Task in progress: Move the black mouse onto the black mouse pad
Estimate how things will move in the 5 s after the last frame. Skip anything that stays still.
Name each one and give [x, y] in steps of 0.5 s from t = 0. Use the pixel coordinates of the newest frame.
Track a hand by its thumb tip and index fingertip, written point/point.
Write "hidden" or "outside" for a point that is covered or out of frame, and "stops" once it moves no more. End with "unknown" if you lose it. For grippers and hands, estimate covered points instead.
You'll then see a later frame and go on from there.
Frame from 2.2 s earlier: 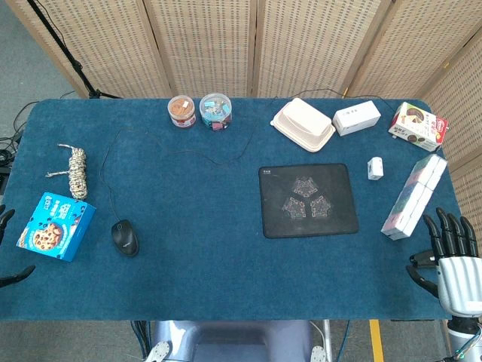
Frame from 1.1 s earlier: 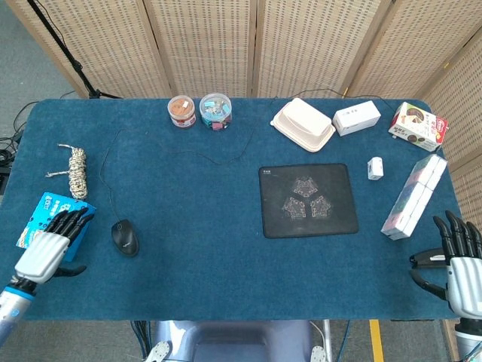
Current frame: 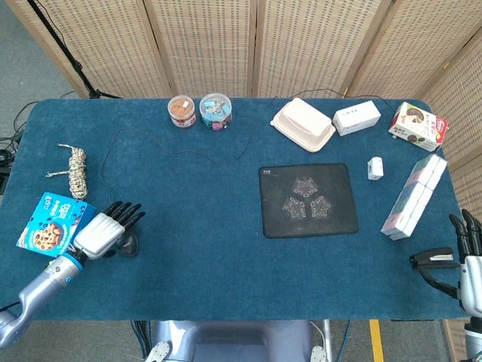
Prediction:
black wired mouse: [125, 238] [126, 239] [139, 236] [190, 246] [231, 256] [250, 252] [250, 245] stops
left robot hand: [115, 252]/[145, 213] [120, 253]/[140, 229] [136, 249]/[154, 229] [196, 259]/[209, 244] [237, 268]/[252, 253] [256, 262]/[270, 246] [258, 253]/[273, 235] [211, 238]/[233, 205] [127, 231]/[140, 179] [60, 241]/[46, 181] [42, 246]/[16, 186]
right robot hand: [419, 267]/[450, 214] [418, 266]/[448, 215] [418, 266]/[447, 216] [419, 266]/[450, 215] [419, 266]/[451, 213] [419, 266]/[452, 213] [420, 266]/[453, 214] [407, 267]/[431, 212] [374, 264]/[382, 208] [316, 266]/[308, 210] [259, 274]/[243, 220]

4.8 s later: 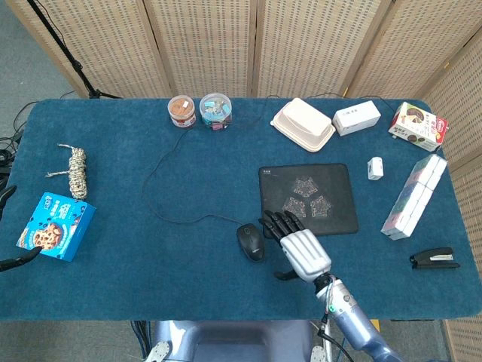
black wired mouse: [251, 242] [251, 242] [251, 242] [252, 241] [255, 239] [258, 237] [257, 233] [270, 213] [297, 193] [313, 189] [311, 194]
left robot hand: [41, 247]/[16, 186] [42, 245]/[17, 185] [37, 244]/[9, 183] [34, 242]/[6, 182] [36, 242]/[8, 181] [39, 243]/[13, 182] stops
right robot hand: [274, 274]/[259, 219] [236, 274]/[220, 221] [231, 259]/[221, 210] [238, 254]/[231, 205] [250, 249]/[245, 203] [256, 248]/[254, 213] [256, 245]/[253, 212] [268, 226]/[269, 193] [294, 206]/[301, 175] [308, 201]/[317, 172] [307, 206]/[316, 176]

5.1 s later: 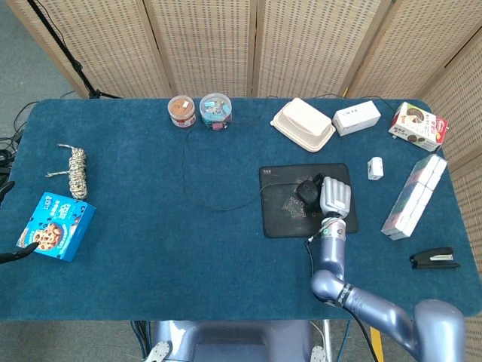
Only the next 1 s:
right robot hand: [307, 207]/[316, 177] [307, 205]/[318, 167] [313, 214]/[325, 161]

